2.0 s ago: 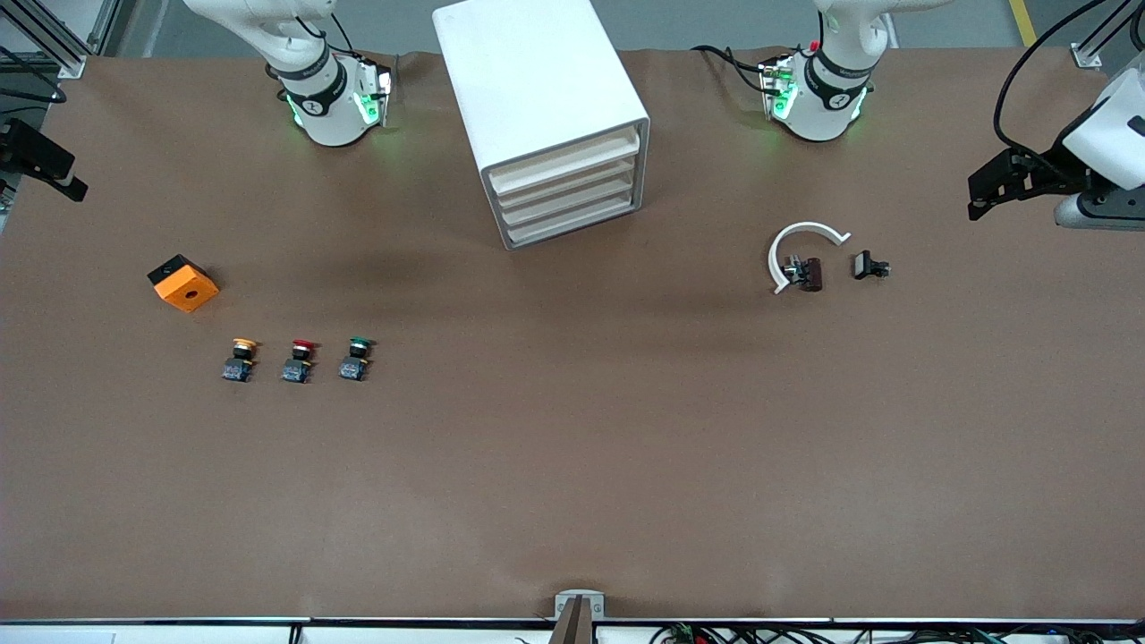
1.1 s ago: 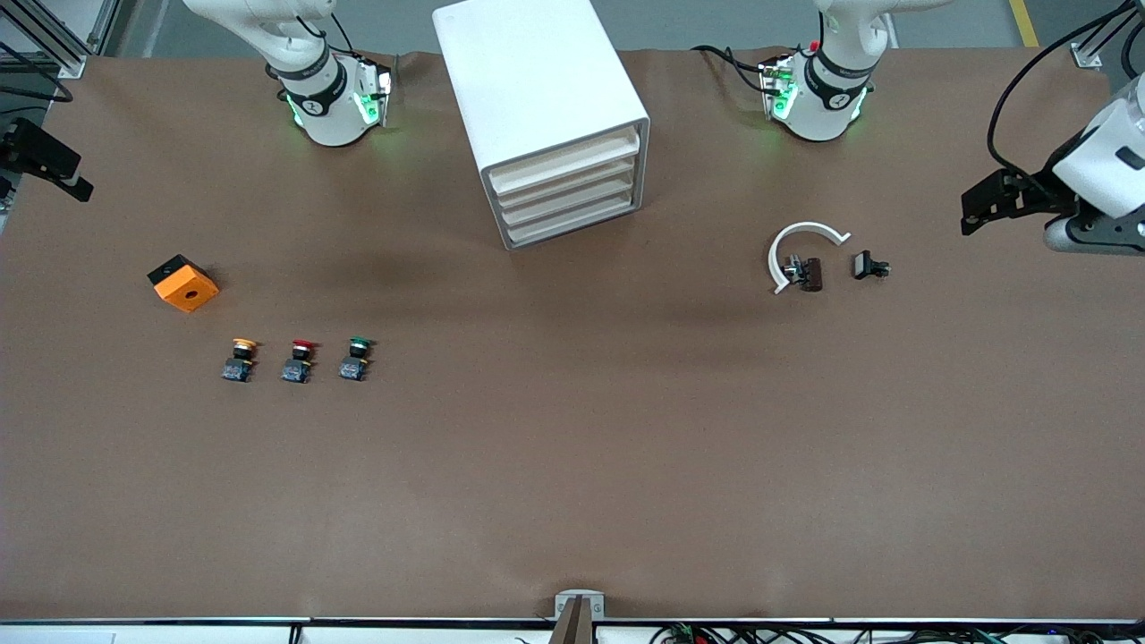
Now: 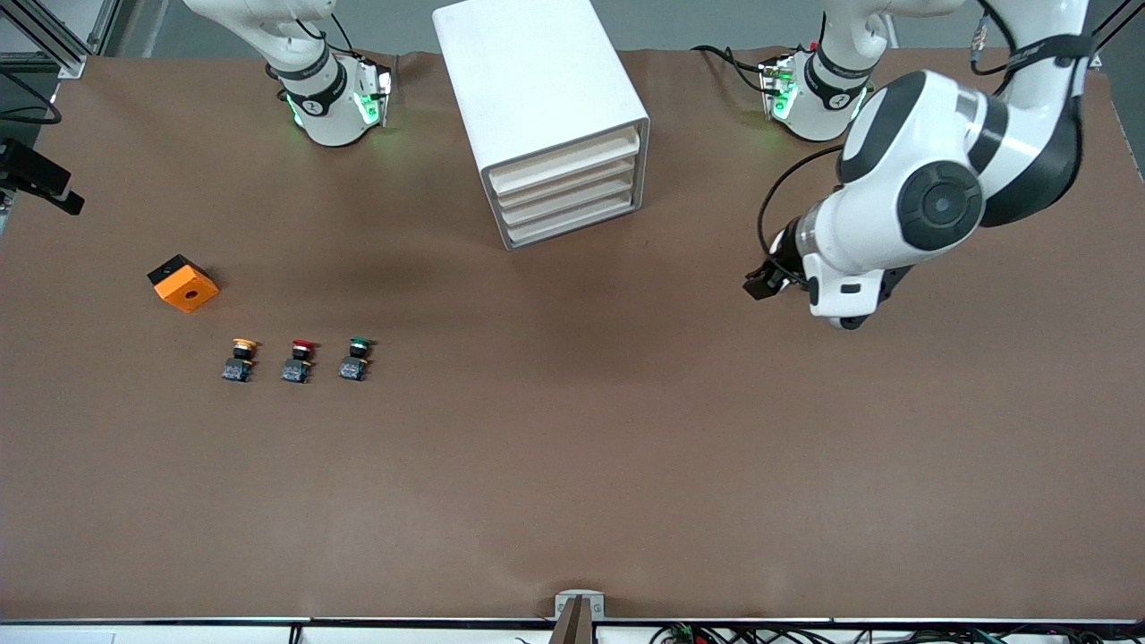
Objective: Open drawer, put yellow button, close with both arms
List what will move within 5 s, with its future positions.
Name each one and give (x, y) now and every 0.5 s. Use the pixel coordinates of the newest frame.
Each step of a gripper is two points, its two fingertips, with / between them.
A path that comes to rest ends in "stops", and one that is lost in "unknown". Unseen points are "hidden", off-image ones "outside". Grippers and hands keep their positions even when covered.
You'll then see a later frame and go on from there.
white drawer: (547, 106) (547, 106) (547, 106) (547, 106) (547, 106) (547, 106) (547, 106) (549, 111) (559, 137) (572, 172) (576, 184)
robot's left gripper: (751, 277)/(790, 231) (722, 282)/(734, 225) (654, 253)/(658, 203) (628, 243)/(624, 197) (600, 224)/(598, 178) (585, 207)/(583, 163) (577, 186)/(576, 151) (572, 167)/(571, 158) (579, 178)/(578, 173) (600, 216)/(599, 210) (613, 250)/(610, 225)
robot's right gripper: (5, 203)/(79, 208) (19, 228)/(92, 231) (33, 248)/(104, 250) (50, 279)/(114, 284) (69, 320)/(128, 326) (126, 340)/(177, 350) (164, 358)/(209, 370) (190, 365)/(232, 378) (209, 364)/(251, 375) (224, 363)/(250, 370) (226, 361)/(245, 364)

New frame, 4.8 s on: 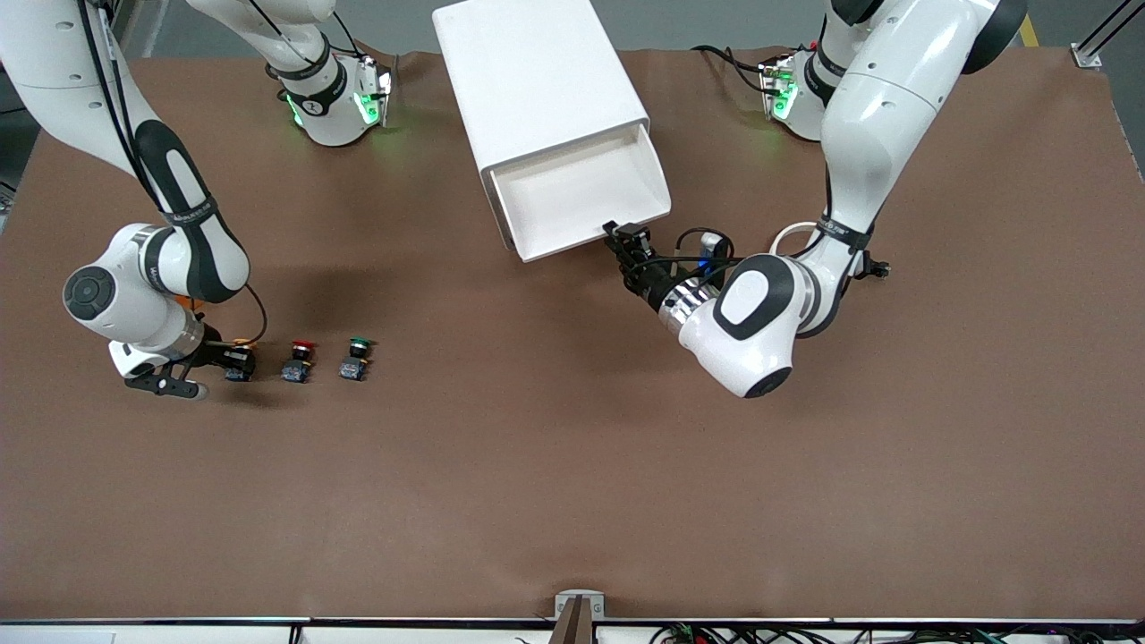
yellow push button: (240, 360) (230, 354) (328, 306) (433, 254) (537, 203) (575, 184) (599, 189) (610, 188) (611, 193) stops
robot's left gripper: (607, 234)/(606, 223) (626, 276)/(623, 234) (672, 317)/(675, 261) (750, 329)/(767, 268) (816, 314)/(860, 263) (887, 305)/(945, 264) (955, 287)/(1029, 266) (930, 276)/(1007, 271) (873, 275)/(942, 274) (794, 275)/(859, 276) (714, 278)/(774, 276)
robot's right gripper: (228, 365)/(247, 368) (220, 359)/(239, 362) (298, 318)/(316, 329) (422, 269)/(437, 287) (530, 198)/(542, 218) (563, 180)/(572, 202) (587, 183)/(594, 205) (600, 182)/(606, 203) (604, 188)/(609, 209) (599, 174)/(616, 221) (578, 180)/(612, 222)

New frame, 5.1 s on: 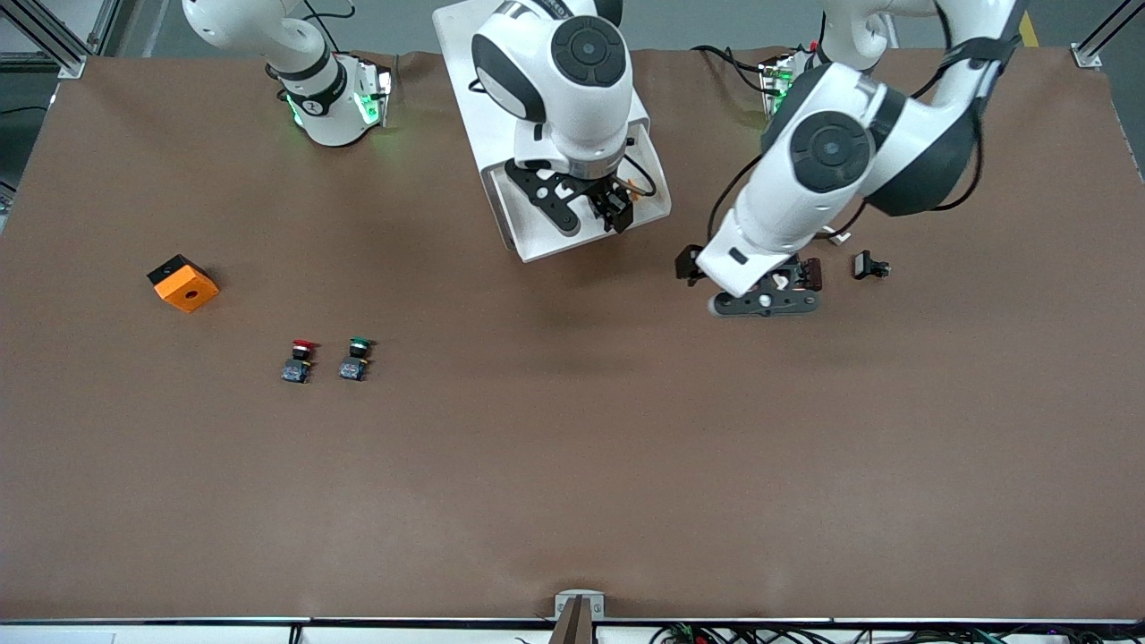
yellow push button: (612, 199) (612, 199) (612, 199) hidden hidden hidden (585, 143) stops
white drawer: (576, 184) (576, 184) (576, 183) (565, 155) (555, 127) (549, 110) stops
robot's left gripper: (690, 280)/(749, 277) (634, 281)/(688, 274) (608, 267)/(661, 262) (575, 241)/(625, 230) (552, 212)/(600, 200) (544, 191)/(592, 177) (543, 191)/(590, 174) (589, 266)/(637, 244) (710, 340)/(762, 312) (825, 330)/(887, 306) (904, 268)/(978, 251)
robot's right gripper: (568, 187)/(608, 225) (502, 222)/(556, 243) (361, 256)/(425, 260) (208, 276)/(273, 270) (126, 275)/(190, 269) (95, 263)/(165, 260) (37, 245)/(114, 244) (35, 228)/(111, 228) (30, 217)/(105, 218) (18, 199)/(95, 200) (18, 197)/(95, 199)

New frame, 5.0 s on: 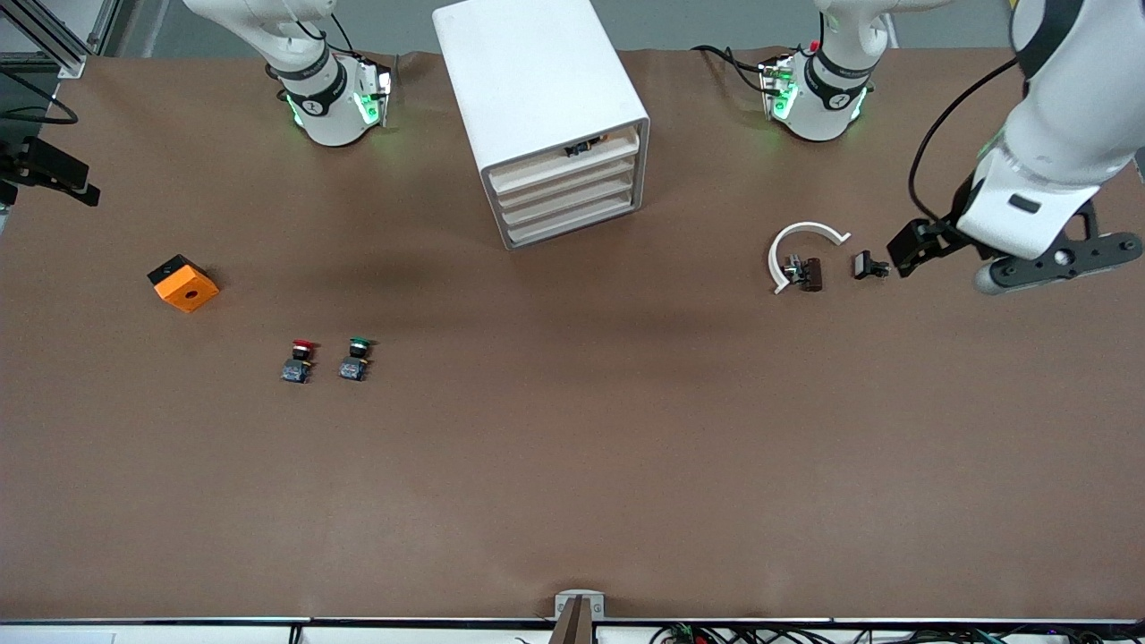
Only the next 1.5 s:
robot's left gripper: (902, 270)/(976, 253) (970, 220)/(1049, 209) (981, 196)/(1059, 189) (967, 191)/(1044, 188)
robot's right gripper: (18, 197)/(95, 199) (13, 187)/(88, 188) (3, 183)/(80, 183) (1, 179)/(79, 179)

